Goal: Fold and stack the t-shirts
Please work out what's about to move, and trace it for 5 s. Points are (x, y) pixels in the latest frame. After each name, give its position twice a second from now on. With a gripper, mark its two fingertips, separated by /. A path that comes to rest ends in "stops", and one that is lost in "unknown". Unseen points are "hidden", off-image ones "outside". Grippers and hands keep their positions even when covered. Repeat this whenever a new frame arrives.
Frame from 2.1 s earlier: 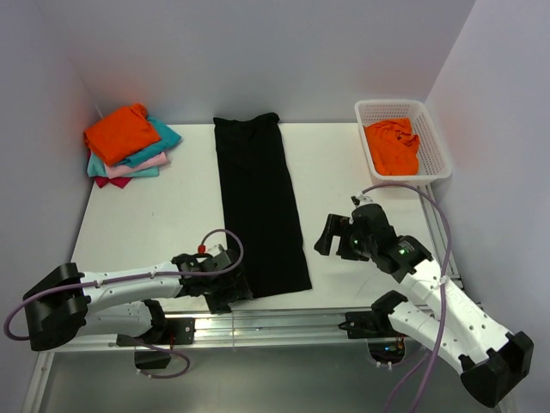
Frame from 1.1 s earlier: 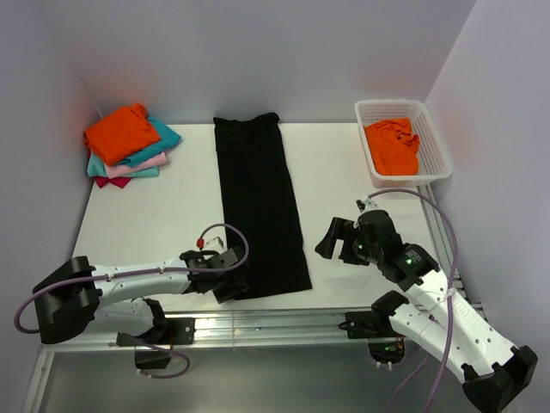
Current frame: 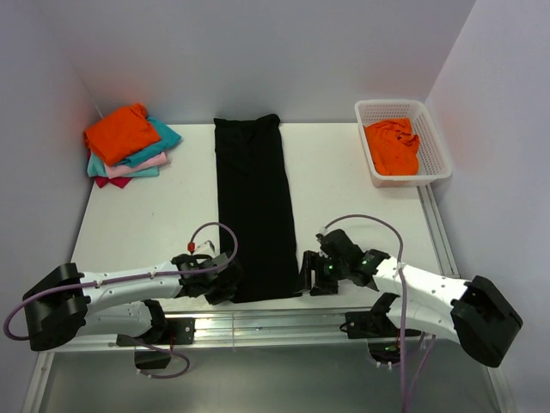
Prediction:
black t-shirt: (256, 209) (256, 209) (259, 211) (255, 202) (254, 194) (252, 189) stops
robot's left gripper: (230, 295)/(232, 295) (230, 295)/(232, 295) (231, 289)/(232, 288) (222, 266)/(223, 266) (220, 227)/(221, 226) (199, 193)/(222, 178) (188, 216)/(211, 199) (204, 266)/(227, 250) (206, 250)/(228, 233) (207, 247)/(228, 231) (210, 252)/(226, 240)
robot's right gripper: (293, 291)/(310, 294) (296, 291)/(297, 292) (308, 286)/(308, 286) (306, 265)/(306, 265) (297, 224)/(297, 224) (277, 189)/(303, 193) (294, 220)/(319, 228) (287, 235)/(309, 242) (285, 235)/(307, 242) (284, 234)/(306, 240) (280, 230)/(298, 236)

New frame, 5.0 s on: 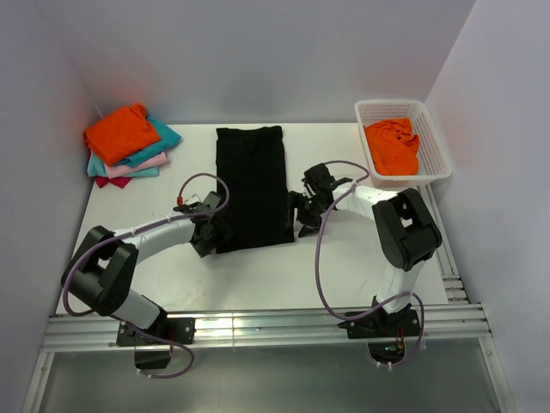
black t-shirt: (252, 189) (253, 188) (261, 202) (260, 217) (258, 208) (256, 199) (256, 197) (256, 197) (256, 197) (246, 179) (187, 135)
robot's left gripper: (210, 252)/(226, 240) (230, 234)/(231, 233) (227, 249)/(227, 249) (220, 254)/(220, 254) (212, 216)/(212, 216) (198, 171)/(217, 159) (198, 192)/(214, 181) (220, 177)/(232, 168) (229, 174)/(230, 173) (226, 151)/(226, 151) (171, 104)/(171, 104)
robot's right gripper: (280, 230)/(298, 236) (288, 237)/(288, 237) (298, 252)/(298, 252) (306, 255)/(306, 255) (297, 221)/(297, 221) (293, 160)/(316, 171) (301, 199)/(328, 209) (303, 199)/(330, 208) (304, 204)/(331, 213) (306, 199)/(332, 208) (308, 204)/(335, 213)

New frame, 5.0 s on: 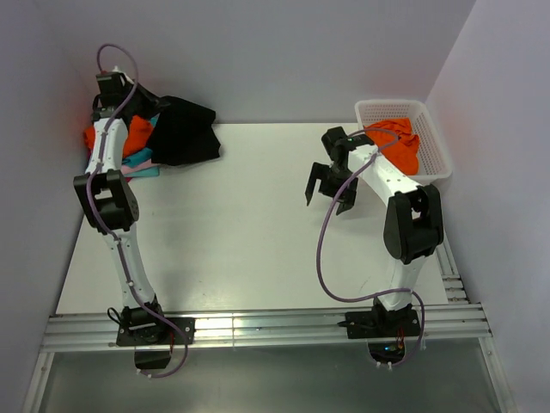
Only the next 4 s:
black t-shirt: (183, 132) (173, 111) (142, 117) (134, 120) stops
robot's left gripper: (169, 102)/(169, 102) (154, 78)/(154, 78) (89, 98)/(91, 75) (76, 110)/(80, 82) (94, 110)/(103, 82) (134, 130)/(156, 107) (129, 152)/(154, 131) (122, 155)/(148, 133) (121, 157)/(148, 136)
robot's right gripper: (308, 205)/(336, 213) (310, 211)/(338, 219) (314, 226)/(342, 233) (312, 230)/(339, 239) (292, 161)/(319, 170) (295, 149)/(322, 152) (307, 168)/(333, 168) (311, 174)/(337, 174) (314, 178)/(341, 178)

